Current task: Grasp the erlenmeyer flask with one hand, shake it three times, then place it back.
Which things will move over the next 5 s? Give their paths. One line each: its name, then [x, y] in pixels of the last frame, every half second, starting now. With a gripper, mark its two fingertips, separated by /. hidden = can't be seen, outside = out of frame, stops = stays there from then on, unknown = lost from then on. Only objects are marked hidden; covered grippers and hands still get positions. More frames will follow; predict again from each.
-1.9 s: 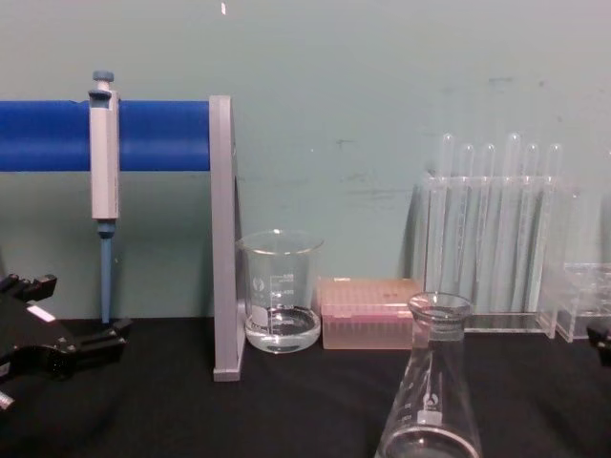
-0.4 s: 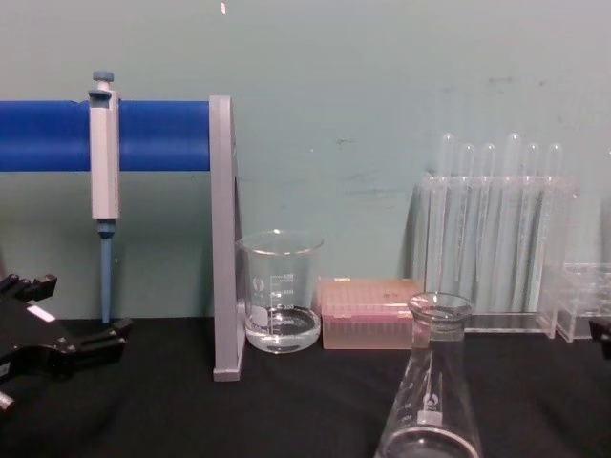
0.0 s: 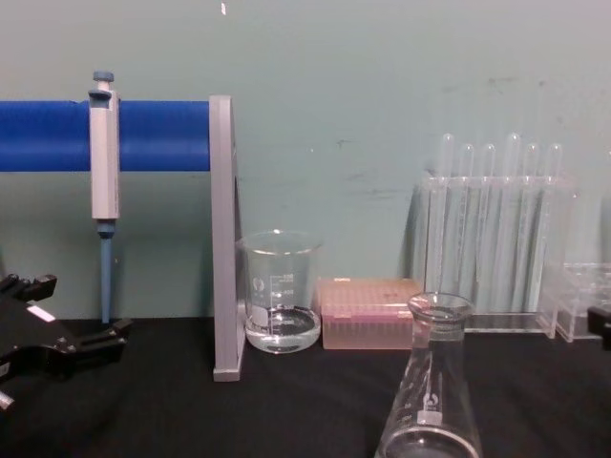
glass erlenmeyer flask: [432, 403] [432, 403] [432, 403] [432, 403] [432, 403] [432, 403] [432, 403] [433, 402] [434, 401] [436, 378] [438, 351]
robot's right gripper: [595, 317]/outside [566, 344]/outside [504, 363]/[565, 327] [442, 371]/[504, 334] [411, 363]/[474, 326] [392, 358]/[454, 321] [385, 357]/[447, 321] [386, 356]/[448, 320] [394, 350]/[437, 325] [403, 345]/[431, 329] [406, 327]/[434, 312]

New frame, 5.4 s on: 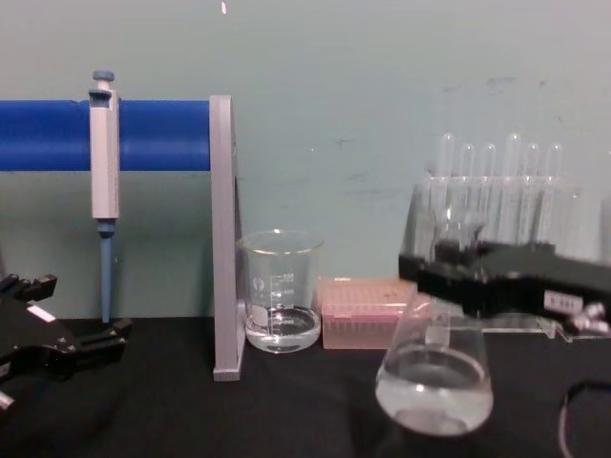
glass erlenmeyer flask: [439, 328] [443, 242] [444, 203] [447, 207] [396, 233] [362, 253] [399, 248] [435, 243] [475, 240] [497, 241] [461, 248]
robot's right gripper: [407, 259]/[436, 246] [413, 171]/[444, 162] [413, 135]/[445, 126] [416, 139]/[448, 130] [362, 149]/[395, 139] [307, 178]/[340, 165] [299, 179]/[333, 166] [378, 172]/[409, 161] [452, 173]/[483, 164] [477, 178]/[508, 168] [429, 182]/[459, 172]

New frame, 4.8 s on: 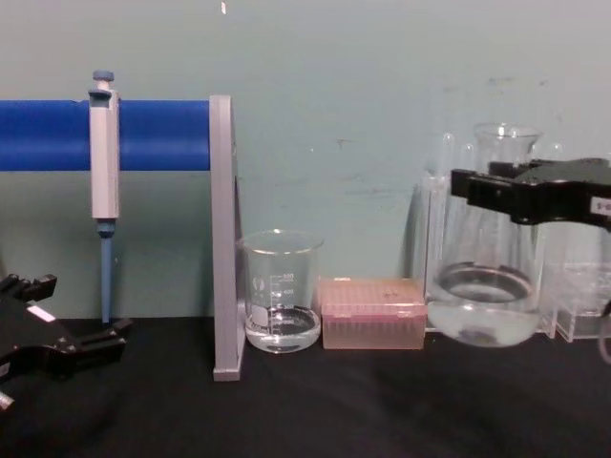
glass erlenmeyer flask: [490, 242] [412, 256] [375, 260] [367, 260] [359, 260] [435, 245] [512, 230] [545, 234] [518, 232] [451, 235] [427, 242]
robot's right gripper: [460, 177]/[491, 168] [375, 185]/[405, 173] [302, 197]/[333, 182] [272, 203]/[303, 185] [320, 181]/[350, 166] [414, 165]/[445, 154] [485, 166]/[516, 156] [517, 170]/[548, 160] [488, 167]/[520, 158] [420, 166]/[451, 156] [395, 174]/[425, 163]

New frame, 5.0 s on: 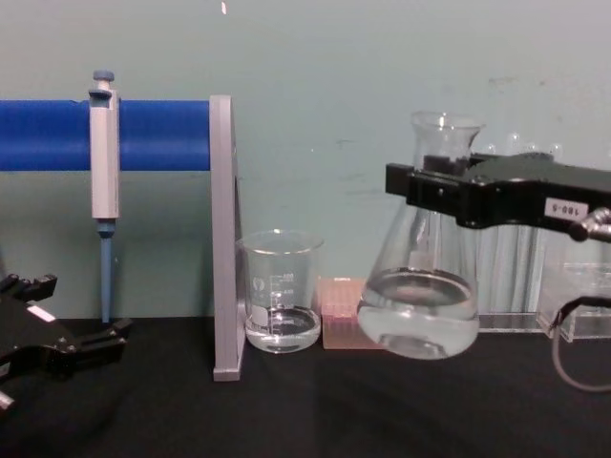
glass erlenmeyer flask: [427, 242] [423, 281] [423, 327] [423, 358] [421, 374] [423, 382] [425, 391] [426, 394] stops
robot's right gripper: [395, 174]/[425, 163] [391, 212]/[420, 199] [389, 261]/[418, 247] [386, 295]/[414, 279] [384, 310]/[412, 294] [386, 321]/[414, 306] [387, 331]/[415, 315] [388, 334]/[416, 318] [388, 334]/[416, 318] [375, 340]/[427, 310] [371, 343]/[433, 308]

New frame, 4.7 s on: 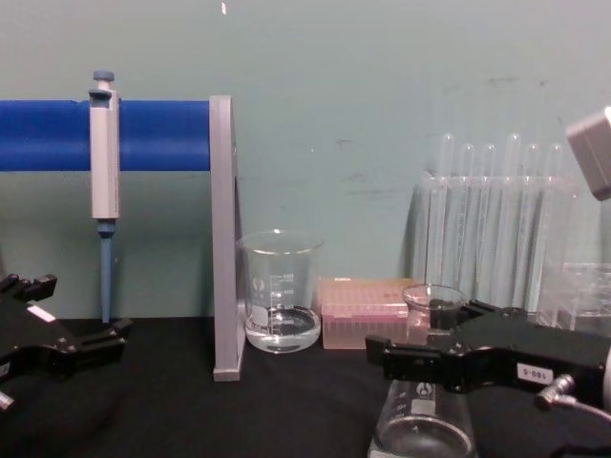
robot's right gripper: [371, 343]/[433, 308] [381, 345]/[442, 311] [436, 357]/[493, 318] [508, 323]/[566, 288] [528, 273]/[596, 249] [513, 288]/[585, 272] [514, 331]/[586, 315] [515, 339]/[587, 322] stops

